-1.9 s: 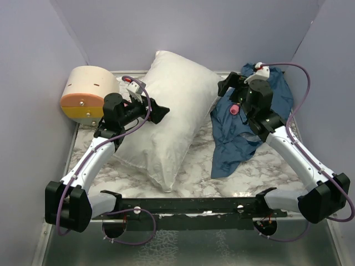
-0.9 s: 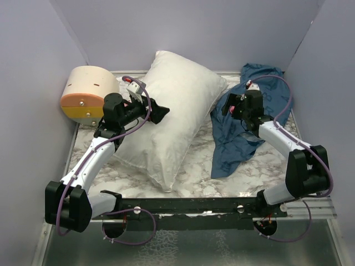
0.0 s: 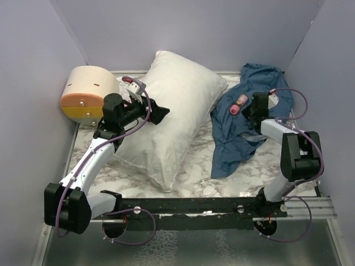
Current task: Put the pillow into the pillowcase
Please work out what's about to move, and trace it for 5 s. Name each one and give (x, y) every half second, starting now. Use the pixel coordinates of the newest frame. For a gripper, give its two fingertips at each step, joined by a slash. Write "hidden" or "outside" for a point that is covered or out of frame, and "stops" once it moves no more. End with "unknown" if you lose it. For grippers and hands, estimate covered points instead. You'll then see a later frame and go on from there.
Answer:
blue cartoon-print pillowcase: (250, 117) (249, 117) (248, 117) (248, 117) (248, 117) (247, 111) (243, 111) (239, 114) (236, 116) (229, 119) (225, 119)
small pink bottle: (239, 104) (230, 101) (221, 98) stops
robot's left gripper: (155, 100)/(170, 110) (155, 100)/(169, 109) (154, 100)/(169, 110) (154, 100)/(169, 110) (163, 110)/(175, 119) (186, 149)/(198, 158) (198, 150)/(213, 162) (210, 134)/(227, 145) (208, 122)/(208, 122) (197, 116)/(197, 116) (196, 104)/(196, 104)
robot's right gripper: (245, 110)/(245, 110) (241, 106)/(241, 106) (233, 73)/(234, 74) (225, 102)/(236, 106) (219, 125)/(231, 128) (230, 113)/(231, 113) (234, 97)/(235, 97) (231, 100)/(231, 100) (229, 102)/(234, 101) (226, 114)/(239, 111) (223, 131)/(234, 133)

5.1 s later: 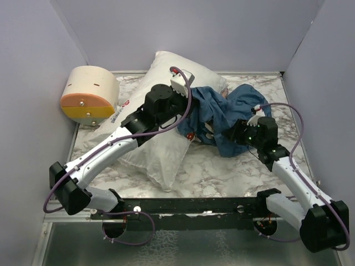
blue cartoon-print pillowcase: (225, 119) (252, 110) (283, 113) (247, 131) (231, 135) (231, 134) (231, 134) (233, 129) stops
robot's left gripper: (198, 100)/(198, 100) (222, 62)/(222, 62) (283, 71)/(283, 72) (199, 81)/(199, 81) (183, 98)/(183, 98) (185, 90)/(186, 90) (188, 78)/(196, 80) (177, 104)/(190, 110) (198, 147)/(207, 161) (203, 145)/(205, 148) (214, 112)/(214, 112)
robot's right gripper: (223, 132)/(231, 133) (260, 89)/(260, 89) (328, 61)/(329, 61) (239, 98)/(240, 98) (223, 112)/(238, 106) (219, 126)/(231, 121) (214, 134)/(221, 132) (235, 103)/(236, 103) (239, 98)/(240, 98) (241, 96)/(241, 96) (244, 93)/(244, 93)

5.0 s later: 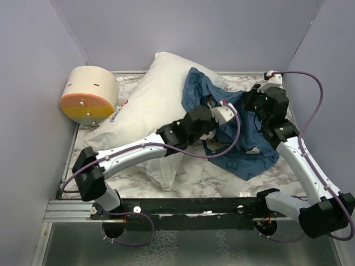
blue cartoon-print pillowcase: (233, 126) (232, 126) (227, 125) (224, 122) (223, 121) (222, 119) (224, 77) (223, 79) (216, 104) (214, 111) (214, 111)
robot's left gripper: (213, 114)/(214, 114) (182, 60)/(182, 60) (173, 60)/(173, 60) (168, 56)/(169, 56) (166, 54)/(166, 54) (166, 53)/(166, 53) (182, 6)/(182, 6) (161, 22)/(161, 22) (189, 137)/(189, 137) (187, 147)/(188, 147) (185, 149)/(185, 149)
robot's right gripper: (244, 93)/(244, 93) (223, 93)/(240, 91) (229, 113)/(246, 111) (241, 125)/(259, 127) (251, 115)/(267, 116) (254, 109)/(255, 109) (281, 22)/(282, 22) outside (275, 112)/(278, 113) (243, 109)/(260, 113) (244, 119)/(260, 128)

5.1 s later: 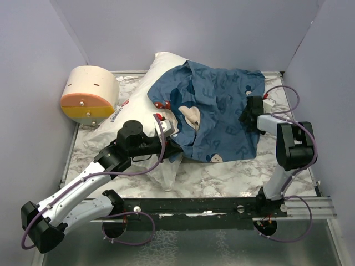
blue cartoon-print pillowcase: (214, 111) (220, 115) (223, 123) (228, 128) (231, 129) (231, 129) (231, 129) (231, 129) (232, 129) (237, 129) (249, 131)
robot's left gripper: (184, 150)/(184, 150) (185, 149)/(185, 150) (200, 167)/(200, 167) (211, 182)/(211, 182) (211, 184)/(211, 184) (209, 181)/(210, 181) (210, 180)/(211, 180) (211, 180)/(211, 180) (212, 180)/(212, 181) (216, 181)/(216, 181) (233, 181)/(233, 181)
robot's right gripper: (246, 120)/(261, 129) (285, 126)/(286, 127) (293, 114)/(302, 130) (253, 104)/(266, 110) (245, 116)/(255, 126) (256, 118)/(259, 121) (251, 94)/(264, 100) (247, 92)/(261, 92) (249, 96)/(256, 97) (259, 96)/(259, 96) (282, 84)/(282, 84)

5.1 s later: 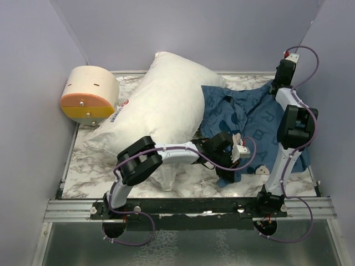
white pillow: (160, 118) (160, 118) (160, 118) (160, 118) (160, 118) (160, 118) (160, 118) (160, 118) (160, 118) (157, 120) (140, 127)
round cream, orange and yellow drawer box: (90, 95) (90, 95) (90, 95) (90, 95) (90, 95) (94, 86) (98, 74) stops
robot's left gripper: (234, 182)/(234, 182) (217, 164)/(224, 176) (185, 126)/(201, 141) (124, 112)/(126, 111) (95, 117)/(95, 117) (97, 108)/(97, 108) (100, 87)/(100, 87) (99, 86)/(108, 81) (149, 88)/(168, 93) (158, 108)/(163, 110) (126, 115)/(126, 115)
robot's right gripper: (284, 80)/(285, 80) (263, 75)/(278, 77) (221, 86)/(234, 81) (206, 120)/(215, 110) (206, 124)/(214, 113) (206, 127)/(214, 115) (206, 127)/(214, 115) (206, 128)/(214, 116) (206, 130)/(214, 119) (207, 131)/(215, 119) (205, 135)/(212, 123)

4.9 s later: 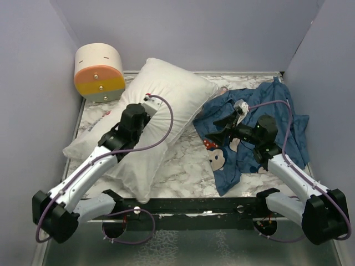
white pillow: (144, 126) (124, 132) (124, 131) (124, 131) (133, 127) (141, 120) (141, 124) stops
robot's left gripper: (137, 113)/(137, 113) (99, 104)/(121, 110) (141, 110)/(156, 110) (136, 140)/(149, 139) (131, 138)/(145, 138) (128, 119)/(143, 119) (141, 116)/(154, 119) (158, 109)/(170, 117) (150, 113)/(163, 124) stops
robot's right gripper: (205, 134)/(213, 123) (205, 133)/(214, 122) (198, 104)/(211, 102) (182, 93)/(189, 93) (199, 109)/(200, 109) (197, 146)/(198, 145) (208, 119)/(221, 112) (234, 107)/(239, 109) (232, 101)/(238, 102) (229, 103)/(235, 104) (229, 100)/(229, 100)

